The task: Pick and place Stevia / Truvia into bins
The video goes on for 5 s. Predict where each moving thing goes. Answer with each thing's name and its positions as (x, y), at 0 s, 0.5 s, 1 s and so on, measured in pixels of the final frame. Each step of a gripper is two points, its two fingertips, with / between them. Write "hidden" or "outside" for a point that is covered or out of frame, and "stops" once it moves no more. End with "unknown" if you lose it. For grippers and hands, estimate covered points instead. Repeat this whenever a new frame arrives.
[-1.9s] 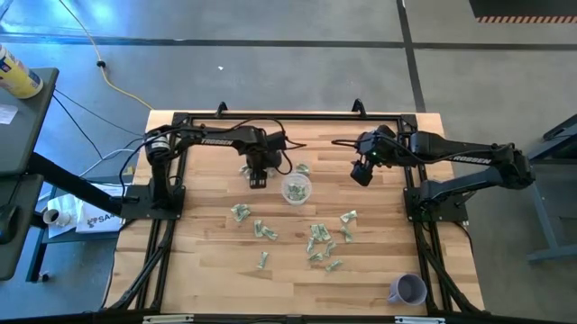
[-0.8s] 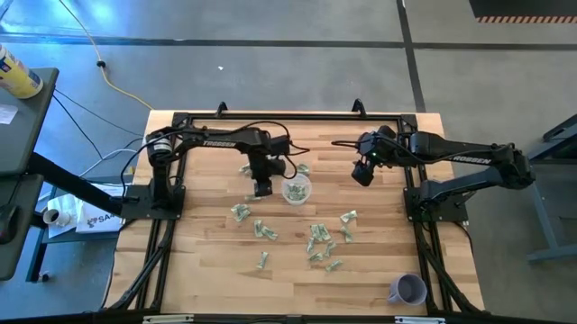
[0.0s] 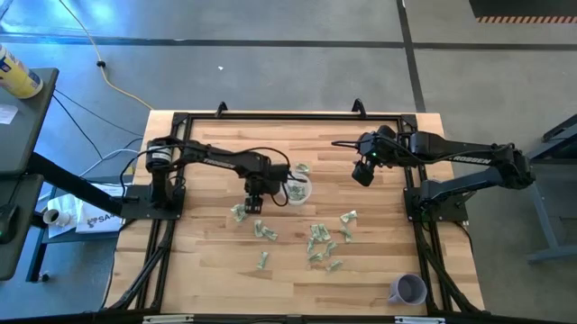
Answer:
green sweetener packet: hidden hidden (246, 167) (246, 167) hidden hidden hidden hidden hidden (295, 191) (295, 191)
robot's left gripper: (256, 191)/(255, 204) (257, 191)/(257, 192) (301, 172)/(301, 173) (285, 169)/(285, 177) (249, 155)/(251, 163) (244, 161)/(246, 169) (247, 163)/(248, 166) (287, 150)/(287, 150) (298, 188)/(299, 191) (291, 174)/(292, 185) (268, 166)/(271, 175)
robot's right gripper: (354, 163)/(363, 149) (355, 162)/(364, 148) (356, 162)/(365, 148) (358, 165)/(367, 150) (356, 162)/(365, 147) (356, 160)/(365, 147) (357, 158)/(367, 145) (357, 158)/(367, 145) (357, 162)/(366, 148) (360, 182)/(365, 166) (350, 224)/(348, 208)

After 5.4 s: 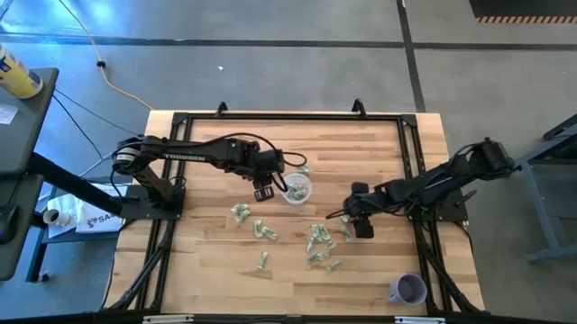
green sweetener packet: (348, 216) hidden hidden hidden hidden (295, 189) (295, 189) (295, 189) (295, 189) (295, 189) hidden
robot's left gripper: (266, 169)/(268, 178) (255, 162)/(258, 170) (240, 168)/(245, 174) (234, 176)/(239, 181) (231, 186)/(234, 193) (235, 187)/(239, 192) (238, 191)/(241, 197) (237, 206)/(240, 213) (239, 207)/(240, 210) (257, 196)/(257, 196) (296, 186)/(296, 186)
robot's right gripper: (349, 223)/(348, 210) (346, 211)/(346, 210) (314, 177)/(314, 176) (297, 184)/(298, 181) (300, 186)/(301, 173) (296, 181)/(299, 167) (310, 183)/(311, 169) (325, 183)/(328, 169) (327, 184)/(330, 170) (327, 184)/(331, 169) (348, 168)/(356, 154)

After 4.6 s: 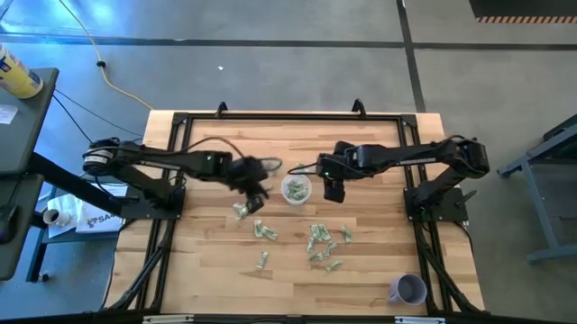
robot's left gripper: (266, 190)/(266, 190) (297, 187)/(298, 189) (289, 169)/(294, 180) (262, 167)/(266, 177) (243, 190)/(249, 196) (245, 192)/(251, 199) (249, 192)/(255, 199) (250, 190)/(255, 198) (255, 178)/(259, 187) stops
robot's right gripper: (328, 181)/(332, 166) (353, 166)/(361, 152) (355, 166)/(362, 151) (352, 193)/(357, 179) (347, 208)/(350, 194) (344, 207)/(348, 194) (338, 228)/(336, 213) (343, 234)/(345, 220) (353, 246)/(359, 234) (350, 243)/(357, 231) (344, 236)/(352, 225)

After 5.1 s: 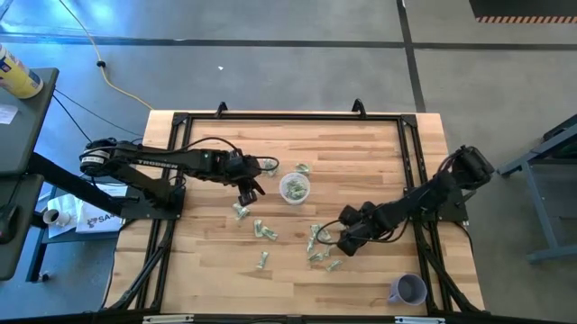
green sweetener packet: (243, 214) (243, 214) (243, 214) (243, 214) (243, 214) (246, 213) (252, 211) (254, 204) (263, 204) hidden hidden
green sweetener packet: (239, 210) (239, 210) (239, 210) (239, 210) (239, 210) hidden hidden hidden hidden hidden (294, 190)
robot's left gripper: (254, 174)/(257, 183) (245, 177)/(248, 185) (239, 176)/(243, 181) (231, 186)/(234, 190) (236, 206)/(236, 218) (240, 204)/(237, 213) (243, 207)/(242, 210) (259, 189)/(259, 189) (291, 188)/(290, 191) (287, 174)/(290, 186) (261, 186)/(264, 199)
robot's right gripper: (345, 235)/(352, 225) (335, 209)/(335, 208) (306, 178)/(306, 178) (293, 189)/(295, 183) (320, 181)/(322, 165) (334, 189)/(339, 174) (335, 190)/(341, 175) (338, 176)/(345, 160) (345, 196)/(349, 179) (349, 234)/(343, 216) (334, 258)/(327, 241)

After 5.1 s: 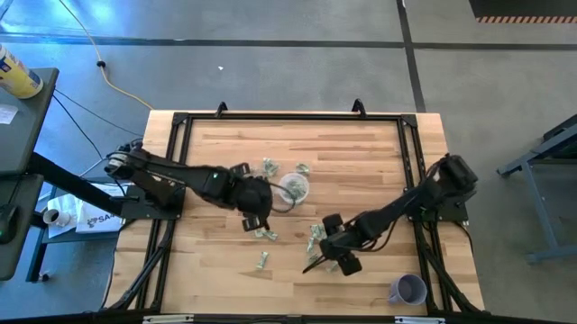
green sweetener packet: (252, 171) (252, 171) (252, 171) (252, 171) hidden hidden hidden hidden hidden hidden (294, 189)
robot's left gripper: (257, 189)/(261, 202) (247, 195)/(251, 208) (242, 199)/(247, 211) (225, 215)/(233, 226) (229, 197)/(237, 208) (240, 159)/(248, 169) (250, 164)/(255, 175) (253, 170)/(254, 173) (288, 169)/(288, 169) (295, 181)/(295, 184) (282, 171)/(285, 182)
robot's right gripper: (334, 259)/(328, 242) (332, 256)/(330, 248) (318, 229)/(318, 229) (300, 192)/(300, 189) (313, 189)/(314, 173) (344, 174)/(347, 156) (345, 158)/(353, 141) (345, 153)/(355, 138) (349, 155)/(359, 140) (350, 169)/(356, 152) (340, 196)/(343, 179)

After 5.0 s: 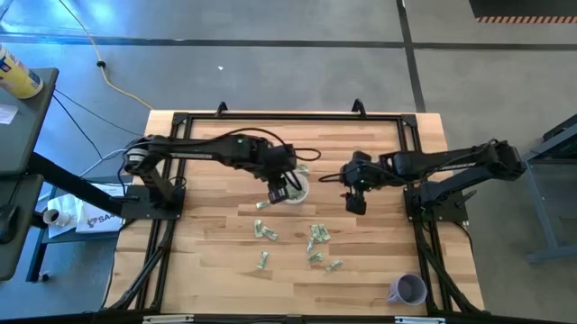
green sweetener packet: (334, 265) (334, 265) (334, 265) (334, 265) (334, 265) (334, 265) hidden (292, 190) stops
robot's left gripper: (282, 171)/(285, 182) (264, 169)/(268, 178) (266, 182)/(269, 191) (257, 196)/(261, 206) (238, 221)/(242, 230) (238, 223)/(242, 232) (239, 224)/(243, 233) (248, 219)/(253, 227) (243, 224)/(249, 231) (251, 202)/(257, 210) (258, 184)/(265, 192)
robot's right gripper: (340, 196)/(343, 179) (344, 217)/(343, 201) (347, 233)/(347, 217) (343, 265)/(339, 247) (341, 276)/(337, 258) (338, 273)/(336, 262) (334, 258)/(333, 257) (305, 196)/(305, 196) (295, 188)/(296, 179) (338, 189)/(337, 172) (355, 186)/(360, 168)

